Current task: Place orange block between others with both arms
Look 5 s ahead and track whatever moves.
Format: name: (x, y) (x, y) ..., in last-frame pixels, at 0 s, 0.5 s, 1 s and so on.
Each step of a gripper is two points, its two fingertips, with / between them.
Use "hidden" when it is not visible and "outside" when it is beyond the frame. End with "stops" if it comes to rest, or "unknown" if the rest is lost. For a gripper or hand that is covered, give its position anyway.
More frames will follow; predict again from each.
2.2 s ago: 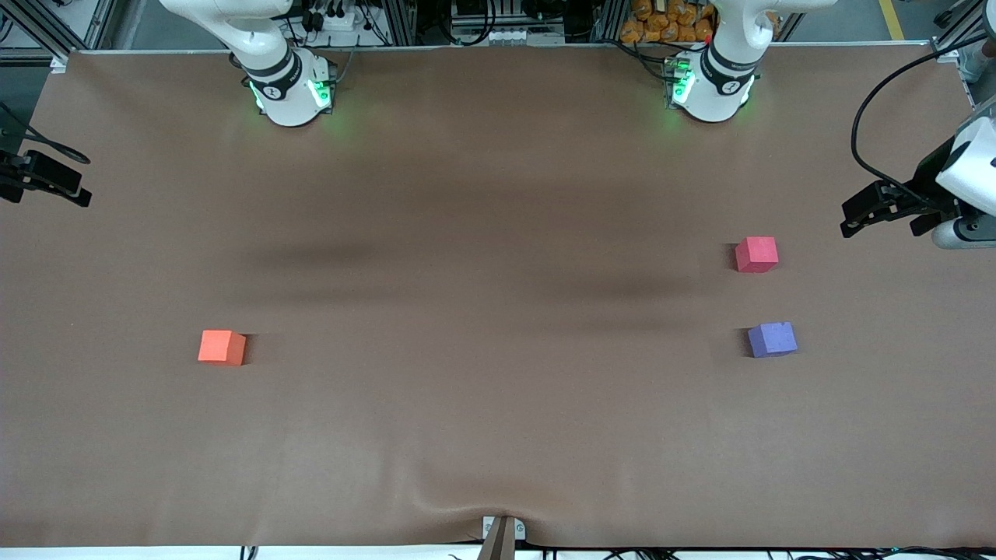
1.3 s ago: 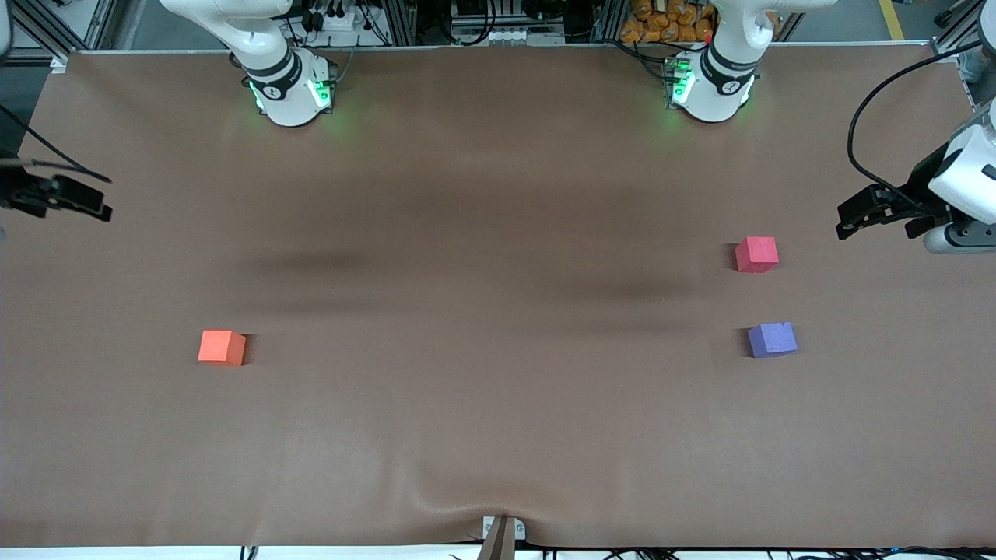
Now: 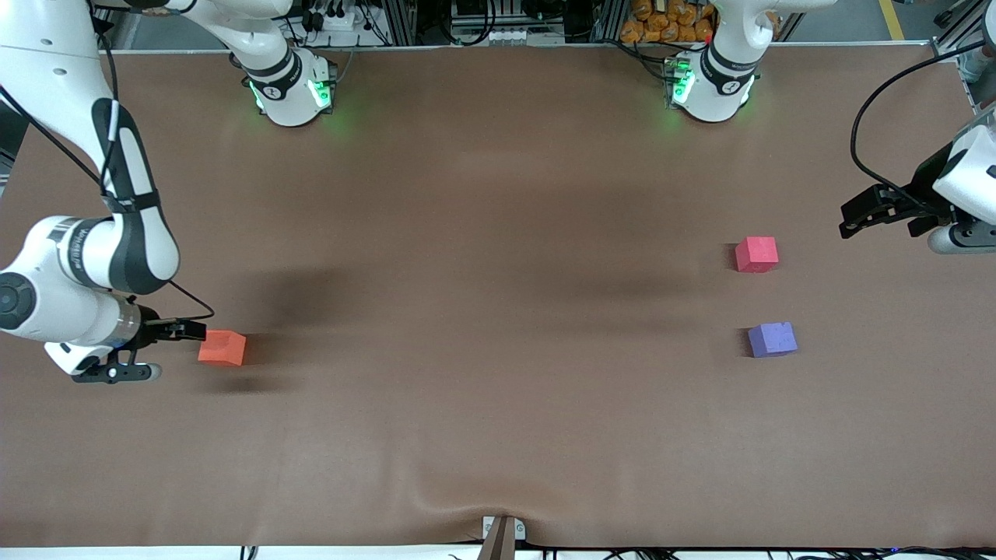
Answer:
orange block: (223, 347) (223, 347) (223, 347) (223, 346) (224, 345) (289, 332) (390, 310) (462, 299) (484, 295) (500, 292) (500, 292)
robot's left gripper: (845, 234)/(908, 231) (845, 234)/(908, 231) (846, 234)/(909, 231) (846, 234)/(909, 231) (846, 236)/(908, 234) (844, 238)/(906, 235) (841, 240)/(902, 238) (838, 242)/(899, 240) (827, 244)/(888, 243) (816, 249)/(874, 249) (785, 262)/(840, 263)
robot's right gripper: (155, 338)/(200, 336) (180, 346)/(223, 345) (188, 348)/(230, 350) (198, 350)/(231, 351) (206, 349)/(231, 347) (271, 344)/(296, 336) (377, 310)/(401, 305) (455, 300)/(477, 299) (487, 293)/(507, 295) (483, 293)/(509, 296) (480, 294)/(521, 297)

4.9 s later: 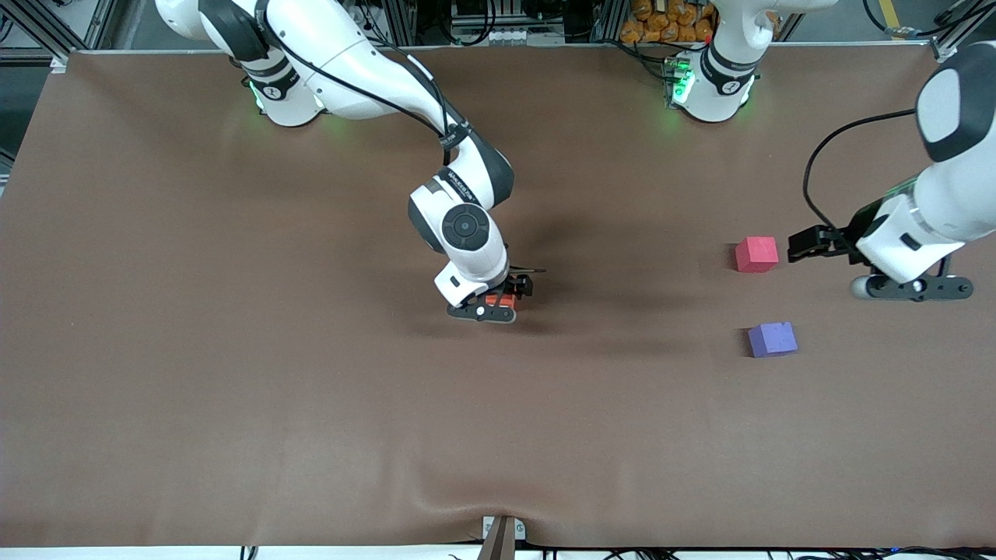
orange block: (500, 292) (500, 292) (500, 292) (500, 292) (500, 292) (500, 292) hidden hidden hidden (503, 292) (540, 302)
robot's left gripper: (791, 258)/(847, 259) (779, 266)/(834, 267) (714, 278)/(766, 275) (622, 302)/(671, 295) (553, 310)/(599, 299) (504, 302)/(547, 293) (489, 296)/(531, 292) (476, 297)/(518, 295) (473, 289)/(514, 291) (488, 289)/(513, 293) (516, 298)/(541, 299)
robot's right gripper: (478, 292)/(518, 295) (458, 306)/(502, 311) (383, 326)/(430, 326) (340, 334)/(386, 333) (315, 337)/(362, 337) (264, 340)/(311, 340) (189, 311)/(239, 309) (121, 273)/(176, 270) (67, 235)/(128, 232) (40, 202)/(103, 201) (19, 183)/(82, 186)

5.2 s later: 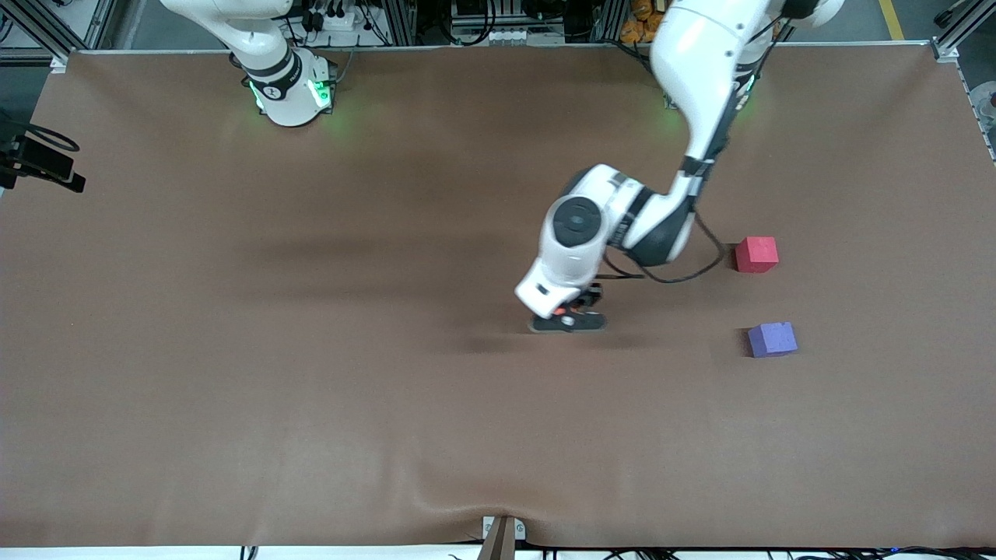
orange block: (562, 308) (648, 323) (703, 308) (758, 292) (772, 289) (771, 291) (767, 294) stops
robot's left gripper: (547, 309)/(573, 308) (635, 323)/(659, 316) (703, 306)/(729, 302) (749, 289)/(774, 288) (765, 288)/(789, 287) (758, 293)/(782, 291) (754, 295)/(778, 294) (748, 295)/(777, 293) (752, 301)/(793, 300) (785, 308)/(831, 307) (820, 313)/(871, 312)

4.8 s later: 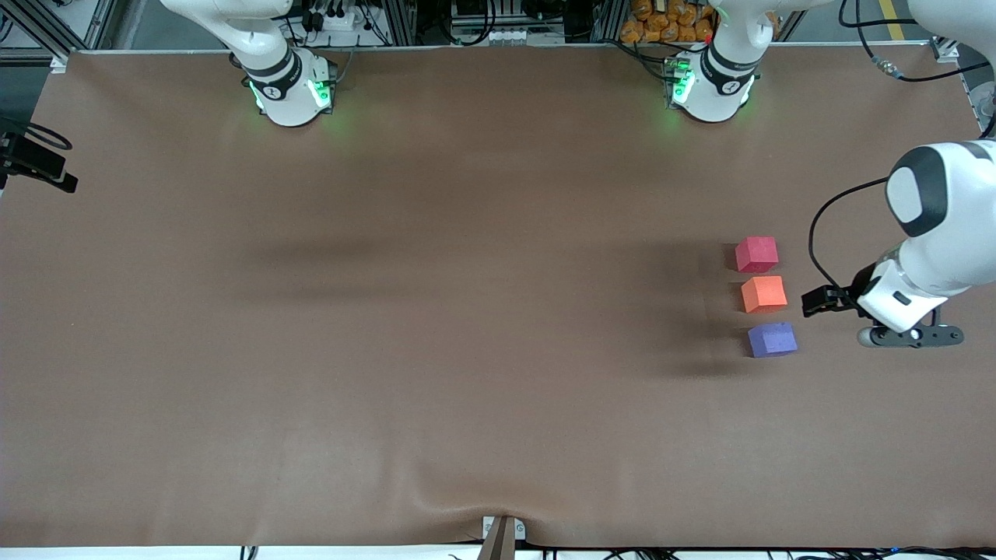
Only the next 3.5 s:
robot's left gripper: (808, 313)/(858, 312) (844, 313)/(901, 312) (864, 297)/(927, 297) (890, 233)/(961, 233) (896, 209)/(968, 209) stops

